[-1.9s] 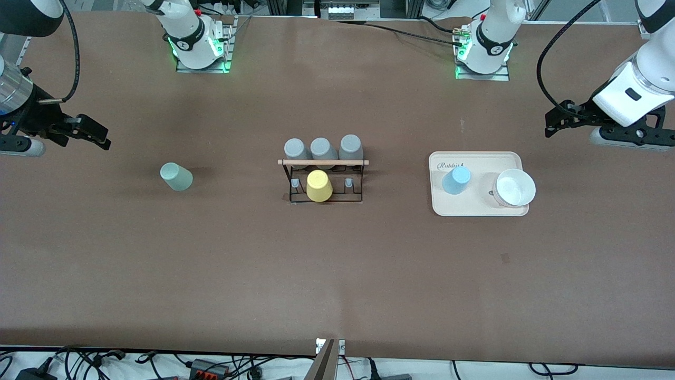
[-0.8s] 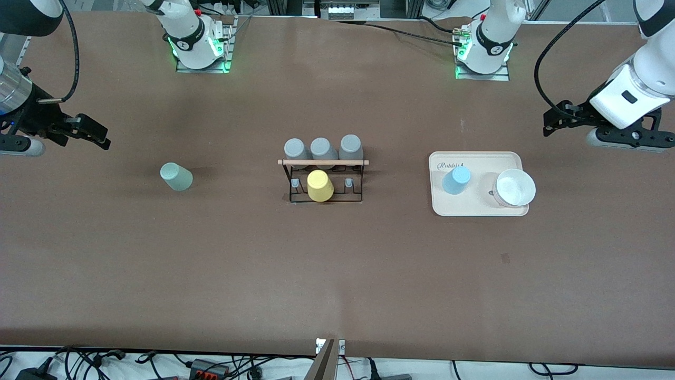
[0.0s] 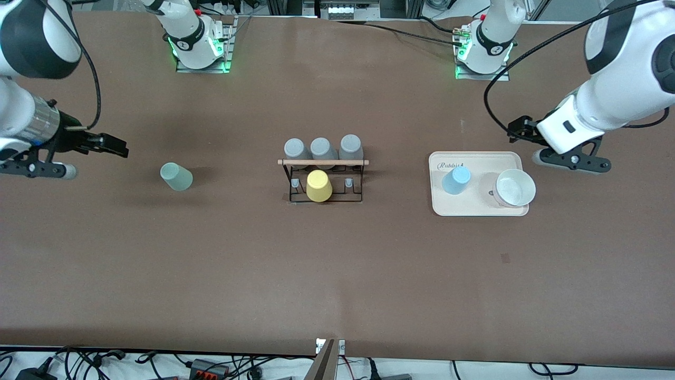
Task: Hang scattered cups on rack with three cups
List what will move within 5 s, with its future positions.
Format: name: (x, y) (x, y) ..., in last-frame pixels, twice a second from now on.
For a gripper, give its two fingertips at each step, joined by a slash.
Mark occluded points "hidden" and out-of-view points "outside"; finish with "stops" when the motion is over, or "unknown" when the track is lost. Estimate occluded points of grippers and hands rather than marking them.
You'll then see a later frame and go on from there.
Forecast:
light blue cup: (456, 179) (456, 179) (456, 179) (456, 179) (456, 180) (456, 181) (459, 184) (462, 188) (421, 202) (369, 195) hidden
robot's left gripper: (512, 140)/(550, 146) (477, 165)/(511, 170) (458, 173)/(487, 178) (450, 174)/(478, 180) (447, 178)/(474, 183) (448, 182)/(467, 186) (451, 181)/(470, 185) (461, 185)/(483, 189) (412, 197)/(436, 203) (360, 193)/(383, 193) (339, 188)/(362, 188)
robot's right gripper: (89, 151)/(125, 154) (125, 168)/(156, 170) (141, 171)/(169, 174) (148, 169)/(175, 172) (149, 170)/(176, 173) (150, 170)/(177, 173) (152, 171)/(179, 173) (154, 171)/(181, 173) (161, 173)/(179, 174) (161, 177)/(179, 178) (148, 176)/(168, 177)

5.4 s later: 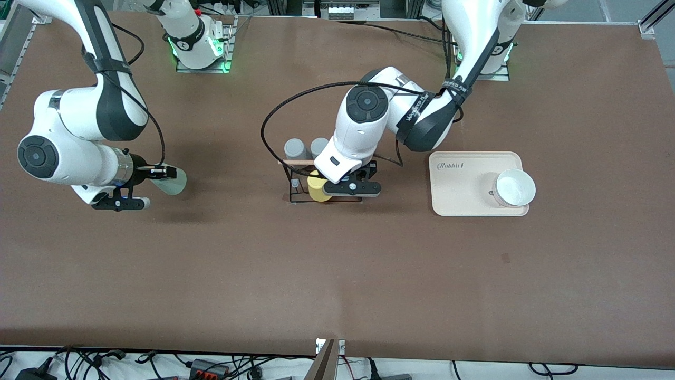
pale green cup: (169, 179) (192, 180) (210, 181) (212, 181) (213, 182) (216, 181) (223, 180) (228, 180) (252, 184) (276, 184) (287, 184)
robot's left gripper: (331, 180)/(353, 180) (332, 179)/(353, 180) (336, 181)/(358, 182) (339, 182)/(360, 183) (342, 184)/(363, 186) (343, 184)/(363, 186) (341, 184)/(366, 186) (340, 187)/(371, 189) (395, 189)/(431, 193) (440, 153)/(480, 161) (526, 148)/(568, 159)
robot's right gripper: (152, 174)/(173, 175) (180, 173)/(203, 171) (195, 174)/(217, 171) (195, 175)/(217, 172) (195, 175)/(218, 172) (196, 175)/(219, 173) (206, 175)/(228, 171) (211, 174)/(233, 170) (235, 178)/(258, 176) (264, 172)/(287, 173) (271, 173)/(293, 174)

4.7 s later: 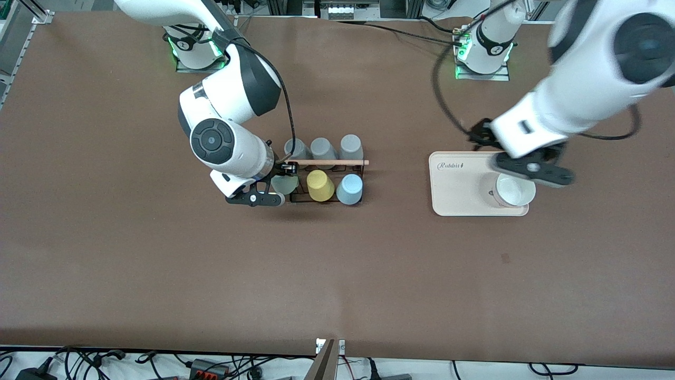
pale green cup: (284, 183) (290, 185) (294, 187) stops
robot's left gripper: (477, 147)/(518, 158) (553, 147)/(596, 153) (567, 139)/(609, 144) (575, 138)/(616, 142) (574, 126)/(615, 130) (567, 125)/(608, 130) stops
robot's right gripper: (268, 172)/(290, 173) (274, 174)/(296, 176) (279, 176)/(300, 178) (281, 176)/(302, 178) (271, 180)/(302, 183) (233, 195)/(267, 201) (162, 209)/(196, 221) (113, 178)/(150, 192) (89, 166)/(126, 175) (90, 163)/(129, 169) (84, 157)/(124, 161)

